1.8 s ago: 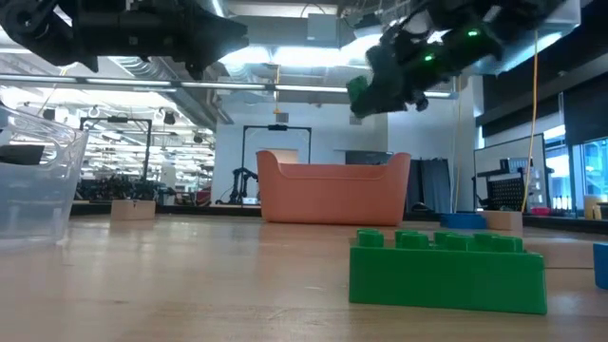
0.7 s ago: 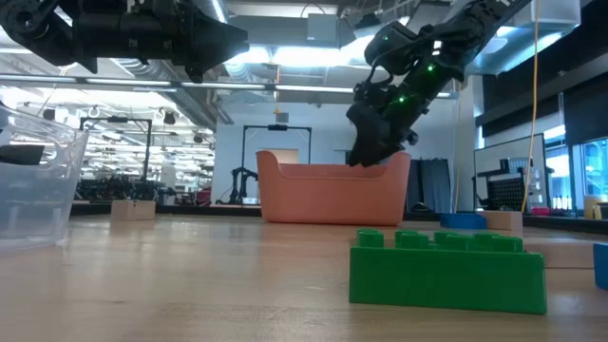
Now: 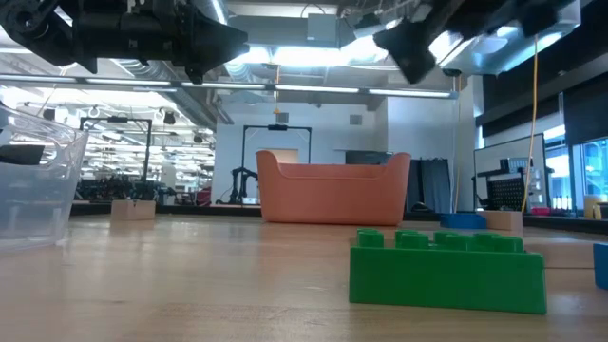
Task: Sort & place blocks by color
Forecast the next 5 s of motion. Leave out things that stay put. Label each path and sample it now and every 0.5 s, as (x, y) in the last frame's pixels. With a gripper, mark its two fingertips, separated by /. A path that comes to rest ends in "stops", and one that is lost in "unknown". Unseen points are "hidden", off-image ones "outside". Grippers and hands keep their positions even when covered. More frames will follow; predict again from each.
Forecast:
long green toy brick: (447, 273) (447, 273) (447, 273) (447, 273) (432, 266) (437, 166) (356, 56) (354, 63) (355, 101) (357, 150) hidden
flat wooden block: (561, 254) (561, 254) (561, 254) hidden (561, 254) (598, 246) stops
robot's right gripper: outside/(377, 41) (505, 38)/(424, 111) (492, 192)/(401, 195) (496, 316)/(421, 275) (470, 326)/(445, 302) (437, 179)/(430, 176) (355, 65)/(353, 76) (351, 72)/(349, 81) (350, 107)/(357, 111) (350, 159)/(360, 157) (342, 163)/(366, 158)

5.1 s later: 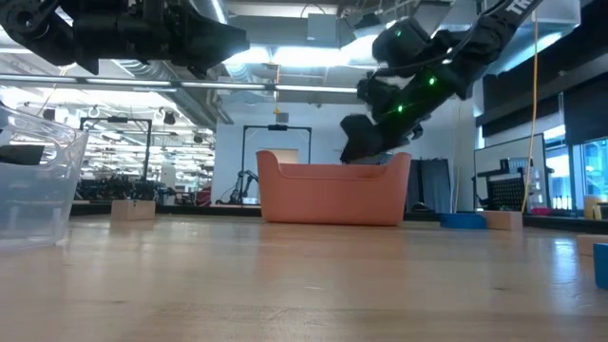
plain wooden block: (500, 220) (500, 220) (500, 220) (500, 220) (500, 220) (500, 220) (500, 220) (500, 220) (499, 217) (487, 200) (455, 158)
robot's left gripper: (250, 45)/(248, 36) (250, 49)/(248, 41) (250, 51)/(249, 43) (250, 51)/(249, 43) (250, 51)/(249, 43) (250, 51)/(249, 43) (250, 51)/(249, 43) (250, 49)/(248, 40) (250, 49)/(248, 40) (250, 51)/(249, 43) (250, 58)/(248, 49)
robot's right gripper: (340, 157)/(366, 152) (369, 102)/(388, 102) (385, 97)/(404, 101) (447, 154)/(475, 149) (478, 204)/(505, 199) (486, 213)/(515, 209) (486, 220)/(516, 216) (491, 221)/(515, 218) (496, 220)/(506, 219) (484, 201)/(495, 198) (447, 167)/(456, 165)

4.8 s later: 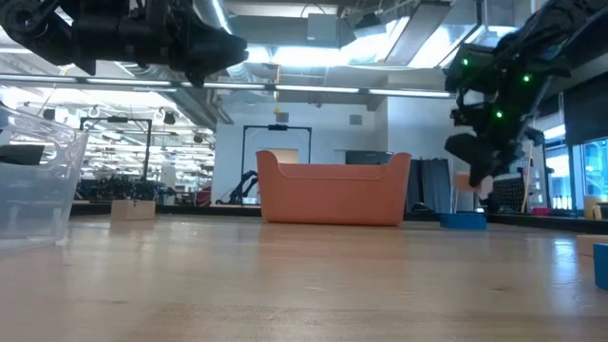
plain wooden block: (473, 183) (428, 121) (382, 58) (349, 46) (335, 61) (335, 65) (335, 65) (335, 65) (335, 70) (328, 85) (305, 57)
robot's left gripper: (250, 55)/(248, 46) (249, 60)/(248, 51) (250, 52)/(248, 43) (290, 59)/(289, 46) (297, 66)/(296, 45) (297, 65)/(296, 45) (318, 66)/(321, 46) (326, 74)/(331, 56) (336, 80)/(343, 66) (336, 80)/(341, 71) (296, 67)/(299, 60)
robot's right gripper: (469, 183)/(479, 180) (402, 128)/(408, 129) (378, 47)/(375, 55) (352, 49)/(348, 57) (341, 61)/(338, 67) (345, 71)/(341, 77) (344, 71)/(341, 77) (344, 70)/(341, 77) (343, 73)/(341, 80) (345, 80)/(343, 86) (366, 87)/(367, 92)

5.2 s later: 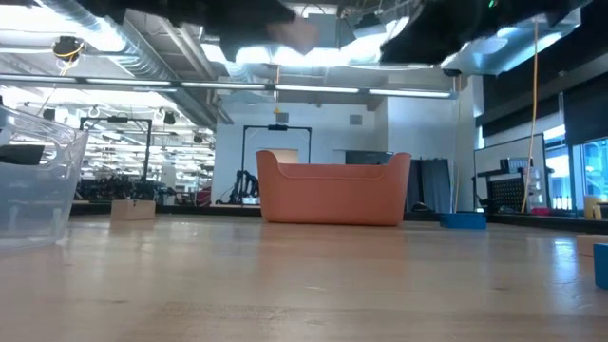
plain wooden block: (293, 32) (473, 14) (581, 3) hidden hidden hidden hidden hidden hidden hidden hidden
robot's left gripper: (295, 28)/(296, 16) outside outside outside outside outside outside (500, 132)/(518, 121) (399, 129)/(408, 120) (388, 54)/(398, 36) (442, 49)/(457, 22)
robot's right gripper: (379, 50)/(380, 61) (406, 7)/(415, 25) outside/(413, 18) outside/(413, 19) outside/(413, 19) (405, 3)/(411, 23) (405, 3)/(411, 24) (406, 3)/(412, 22) (398, 15)/(404, 32) (356, 15)/(363, 31) outside/(354, 4)

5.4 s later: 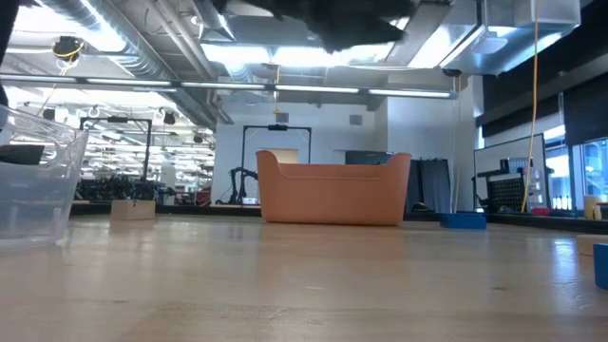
robot's left gripper: (402, 35)/(412, 10) (291, 1)/outside outside outside outside (275, 1)/outside (272, 18)/outside (271, 23)/outside (255, 23)/outside (194, 121)/(212, 117) (137, 189)/(162, 193)
robot's right gripper: outside outside/(441, 1) outside outside outside outside (532, 40)/(532, 40) (385, 62)/(385, 62) (373, 30)/(373, 30) stops

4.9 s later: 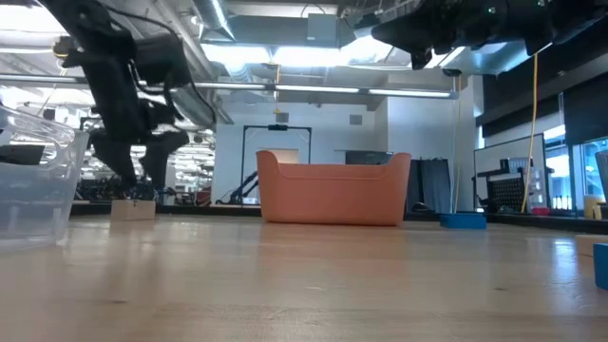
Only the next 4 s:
plain wooden block: (133, 210) (133, 210) (136, 209) (196, 136) (264, 47) (285, 28) (301, 31) (306, 35) (323, 40)
robot's left gripper: (137, 183)/(162, 186) (132, 208)/(157, 212) (130, 218)/(149, 221) (217, 161)/(223, 159) (279, 44)/(280, 34) (300, 27)/(302, 16) (315, 25)/(317, 14) (316, 29)/(318, 18) (284, 54)/(287, 32)
robot's right gripper: (373, 33)/(373, 33) (373, 36)/(373, 36) (373, 37)/(373, 37) (373, 37)/(373, 38) (361, 31)/(359, 38) (302, 39)/(302, 68) (288, 22)/(288, 55) (288, 36)/(288, 48) (320, 41)/(321, 51)

